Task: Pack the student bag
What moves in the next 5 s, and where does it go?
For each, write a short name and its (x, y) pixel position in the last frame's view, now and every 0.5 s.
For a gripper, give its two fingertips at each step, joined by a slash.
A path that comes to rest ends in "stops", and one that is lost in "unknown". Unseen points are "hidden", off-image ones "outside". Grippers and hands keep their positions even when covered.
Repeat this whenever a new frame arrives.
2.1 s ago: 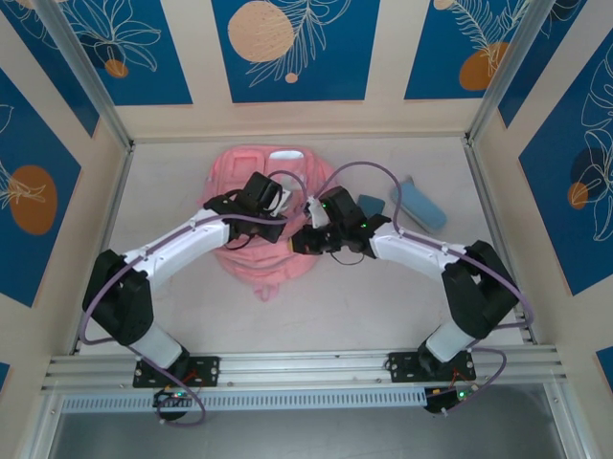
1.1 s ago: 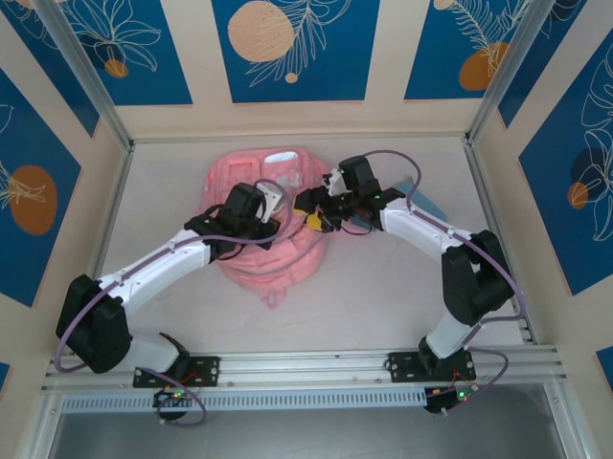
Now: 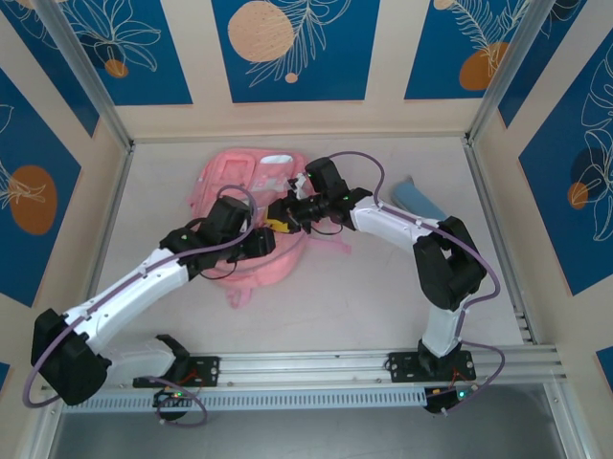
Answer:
pink backpack: (253, 216) (253, 216) (260, 214) (268, 215) (275, 216) (282, 217) (285, 216) (289, 213) stops
robot's left gripper: (254, 244)/(271, 241) (258, 245)/(260, 244) (246, 247)/(246, 247) (259, 245)/(259, 245) (273, 242)/(273, 242) (242, 248)/(242, 248) (230, 233)/(230, 233) (236, 227)/(236, 227) (237, 230)/(237, 230) (231, 230)/(231, 230) (237, 218)/(237, 218)
robot's right gripper: (264, 220)/(268, 224) (266, 221)/(268, 223) (283, 212)/(285, 213) (284, 210)/(293, 221) (278, 217)/(282, 222) (297, 211)/(299, 213) (301, 211)/(303, 214) (296, 208)/(306, 221) (286, 213)/(293, 221) (288, 214)/(290, 217) (295, 211)/(298, 213)

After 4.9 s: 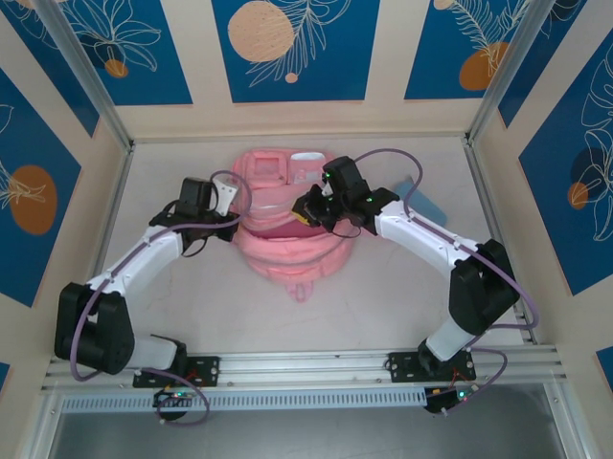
pink backpack: (292, 213) (296, 214) (275, 213) (266, 212) stops
light blue pencil case: (419, 206) (419, 206) (419, 206) (419, 206) (419, 206) (419, 208) (409, 225) (395, 240) (385, 242) (382, 238) (369, 229)
robot's left gripper: (235, 221)/(235, 221) (236, 216)/(236, 216) (205, 220)/(209, 220) (179, 215)/(207, 211) (173, 216)/(209, 208) (174, 218)/(210, 211) (174, 220)/(211, 213) (174, 220)/(211, 213) (174, 220)/(211, 214) (198, 221)/(230, 219) (263, 213)/(287, 227)
robot's right gripper: (294, 211)/(296, 214) (296, 214)/(298, 216) (273, 218)/(277, 222) (301, 209)/(325, 217) (387, 195)/(419, 201) (404, 188)/(434, 196) (395, 209)/(424, 220) (384, 224)/(412, 239) (368, 239)/(399, 248) (374, 242)/(396, 247) (357, 232)/(376, 239)

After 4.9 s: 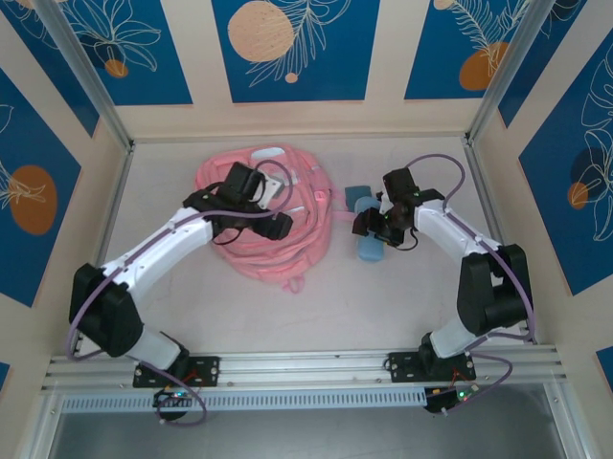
pink backpack: (266, 212) (266, 212) (264, 210) (265, 210) (281, 221) (290, 223) (289, 222) (288, 221) stops
light blue pencil case: (370, 229) (366, 231) (364, 230) (356, 229) (325, 225) (309, 228) hidden hidden hidden hidden hidden
robot's left gripper: (258, 212)/(284, 225) (269, 222)/(289, 237) (273, 221)/(282, 229) (273, 198)/(273, 198) (301, 187)/(301, 187) (303, 183)/(303, 183) (303, 183)/(303, 183) (302, 182)/(302, 182) (306, 185)/(310, 187) (271, 197)/(296, 204) (233, 257)/(258, 261)
robot's right gripper: (358, 232)/(377, 239) (355, 234)/(373, 241) (354, 234)/(371, 241) (346, 232)/(364, 239) (311, 223)/(327, 232) (288, 211)/(306, 228) (292, 216)/(304, 227) (286, 210)/(289, 213) (320, 230)/(331, 239) (343, 224)/(364, 239) (309, 218)/(328, 229)

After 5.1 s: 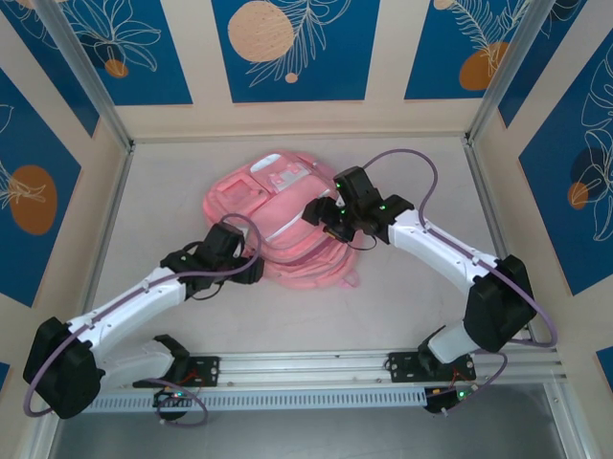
pink backpack: (284, 219) (284, 219) (284, 219) (281, 217) (263, 215) (254, 215) (253, 218) (254, 222) stops
robot's left gripper: (233, 261)/(257, 265) (242, 259)/(253, 262) (247, 257)/(248, 258) (246, 256)/(246, 256) (249, 259)/(249, 259) (250, 265)/(250, 265) (263, 273)/(264, 273) (247, 256)/(266, 258) (216, 255)/(235, 247) (215, 262)/(234, 251) (214, 269)/(233, 258)
robot's right gripper: (307, 217)/(325, 228) (302, 220)/(318, 229) (300, 222)/(315, 231) (293, 225)/(304, 232) (286, 218)/(296, 225) (284, 213)/(294, 220) (283, 217)/(292, 223) (293, 213)/(309, 220) (265, 275)/(282, 273) (261, 275)/(274, 273) (264, 270)/(268, 269)

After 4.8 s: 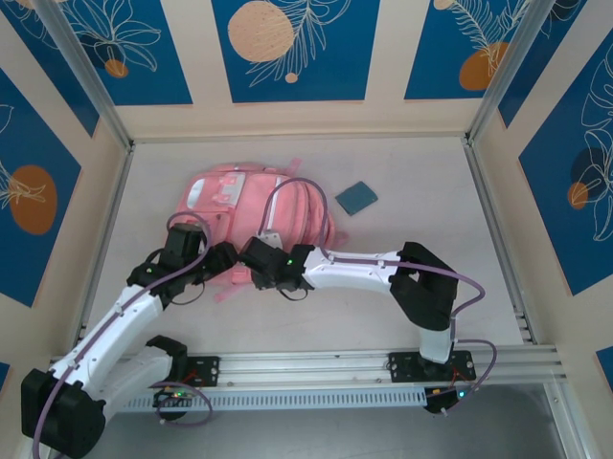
pink backpack: (254, 224) (253, 224) (251, 223) (246, 219) (224, 209) stops
robot's left gripper: (214, 265)/(232, 254) (221, 273)/(238, 259) (220, 262)/(228, 254) (215, 249)/(222, 244) (183, 246)/(199, 234) (202, 248)/(210, 239) (208, 249)/(215, 241) (213, 245)/(213, 245) stops
robot's right gripper: (261, 272)/(270, 270) (264, 270)/(265, 270) (273, 270)/(274, 269) (292, 254)/(293, 254) (240, 254)/(240, 254) (232, 254)/(233, 254) (232, 255)/(233, 255) (266, 242)/(267, 242) (293, 249)/(295, 248) (255, 244)/(268, 237) (255, 248)/(260, 244)

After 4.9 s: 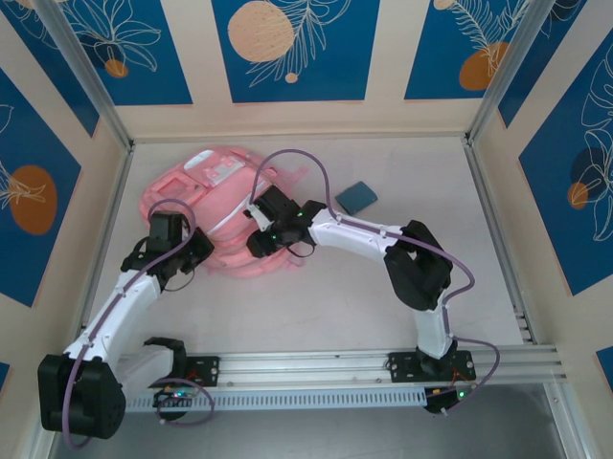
pink backpack: (220, 208) (234, 211) (247, 214) (261, 217) (258, 216) (255, 214) (254, 215) stops
robot's left gripper: (209, 246)/(209, 246) (208, 246)/(208, 246) (209, 245)/(209, 245) (190, 237)/(201, 229) (197, 246)/(210, 232) (207, 248)/(216, 235) (214, 245)/(216, 241) (213, 243)/(214, 243) (210, 247)/(210, 247) (211, 248)/(212, 247) (199, 244)/(214, 234)
robot's right gripper: (253, 248)/(262, 243) (265, 237)/(266, 237) (280, 230)/(281, 229) (260, 263)/(260, 263) (235, 259)/(236, 258) (234, 259)/(235, 259) (239, 259)/(240, 259) (276, 254)/(277, 254) (298, 231)/(298, 231) (299, 221)/(302, 220) (295, 221)/(318, 216)

